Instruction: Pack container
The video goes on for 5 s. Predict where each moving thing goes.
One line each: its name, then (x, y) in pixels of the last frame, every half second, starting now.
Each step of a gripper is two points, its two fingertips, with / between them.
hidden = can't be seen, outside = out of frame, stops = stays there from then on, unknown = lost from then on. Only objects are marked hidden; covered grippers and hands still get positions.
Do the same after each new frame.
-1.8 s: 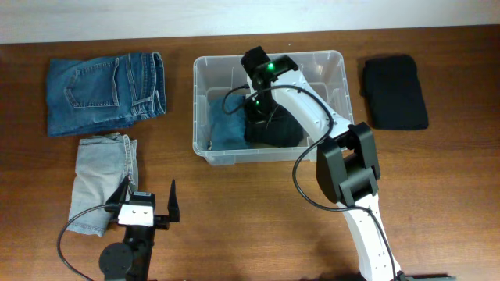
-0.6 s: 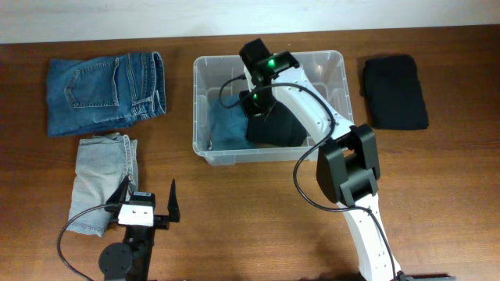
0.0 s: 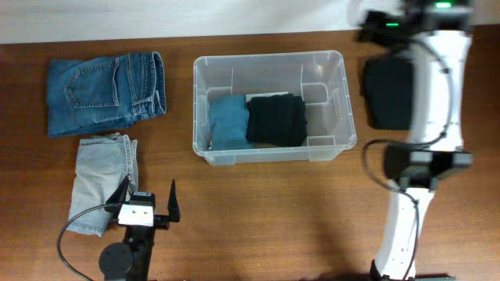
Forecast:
folded black garment: (395, 92) (395, 92) (395, 92) (395, 92) (395, 92) (395, 92) (394, 92) (393, 91) (390, 90) (386, 90) (366, 78)
robot's right gripper: (362, 37)/(398, 52) (395, 62)/(421, 87) (390, 83)/(406, 113) (416, 97)/(426, 128) (417, 98)/(426, 128) (409, 101)/(419, 130) (407, 100)/(417, 129) (406, 102)/(413, 122) (406, 107)/(408, 113) (409, 101)/(409, 102) (419, 51)/(419, 51)

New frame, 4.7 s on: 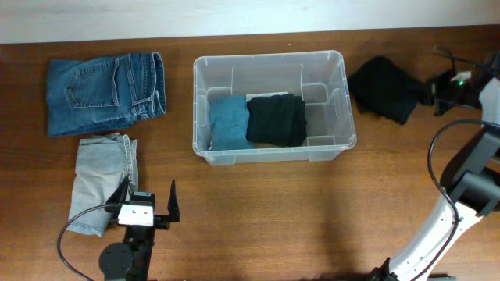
folded black garment: (384, 90) (353, 70) (323, 49) (303, 61) (282, 77) (271, 86) (285, 92) (295, 97) (298, 100) (299, 103) (297, 105)
robot's right gripper: (412, 84)/(412, 84) (411, 33)/(411, 33) (331, 34)/(332, 34) (306, 56)/(306, 56) (278, 68)/(278, 68) (266, 73)/(267, 73) (293, 88)/(296, 89) (305, 79)/(335, 92) (309, 76)/(334, 85) (317, 85)/(319, 86) (313, 100)/(315, 100)

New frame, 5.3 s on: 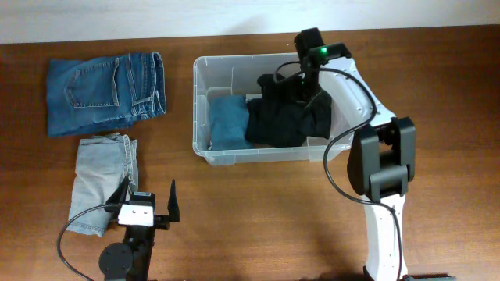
folded black garment: (294, 106) (281, 108) stops
folded black garment: (276, 122) (263, 125) stops
clear plastic bin: (273, 107) (261, 110) stops
folded teal garment: (230, 123) (218, 126) stops
robot's right gripper: (304, 104)/(307, 104) (296, 104)/(297, 104) (280, 85)/(282, 85) (256, 108)/(259, 108) (261, 106)/(263, 106) (304, 85)/(308, 85) (307, 103)/(311, 103) (310, 90)/(313, 90) (270, 86)/(274, 86) (255, 113)/(259, 113) (255, 114)/(256, 114)

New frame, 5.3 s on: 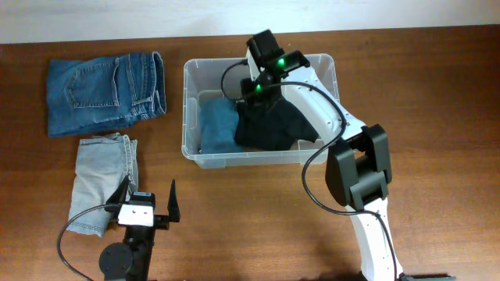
robot's right gripper: (251, 99)/(254, 99) (254, 89)/(259, 88) (237, 109)/(241, 108) (256, 71)/(266, 70) (270, 84)/(271, 84) (262, 92)/(262, 92) (257, 91)/(257, 91) (248, 108)/(248, 108) (245, 110)/(245, 110) (322, 46)/(356, 57) (327, 79)/(364, 79)

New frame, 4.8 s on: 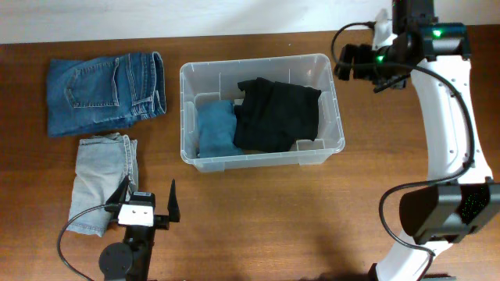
folded teal garment: (218, 129) (218, 129) (218, 129) (218, 129) (218, 129) (218, 129) (217, 118) (218, 121) (219, 128) (218, 124) (217, 123)
robot's right gripper: (331, 70)/(368, 74) (327, 96)/(352, 95) (326, 101)/(340, 100) (326, 105)/(338, 104) (327, 108)/(333, 107) (332, 105)/(332, 105) (331, 104)/(331, 104) (332, 104)/(332, 104) (332, 104)/(332, 104) (332, 104)/(332, 104) (323, 102)/(341, 103)

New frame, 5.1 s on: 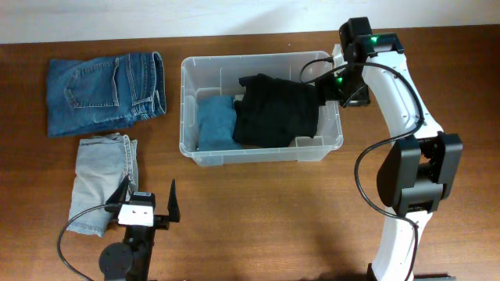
robot's left gripper: (128, 178)/(172, 181) (128, 178)/(172, 181) (128, 178)/(172, 181) (128, 178)/(172, 181) (128, 178)/(172, 181) (121, 172)/(167, 175) (82, 165)/(133, 161) (65, 134)/(108, 128) (61, 154)/(98, 143) (59, 171)/(93, 156) (81, 181)/(110, 165)
robot's right gripper: (317, 102)/(346, 103) (341, 74)/(380, 79) (456, 83)/(490, 111) (458, 97)/(484, 129) (448, 113)/(473, 144) stops

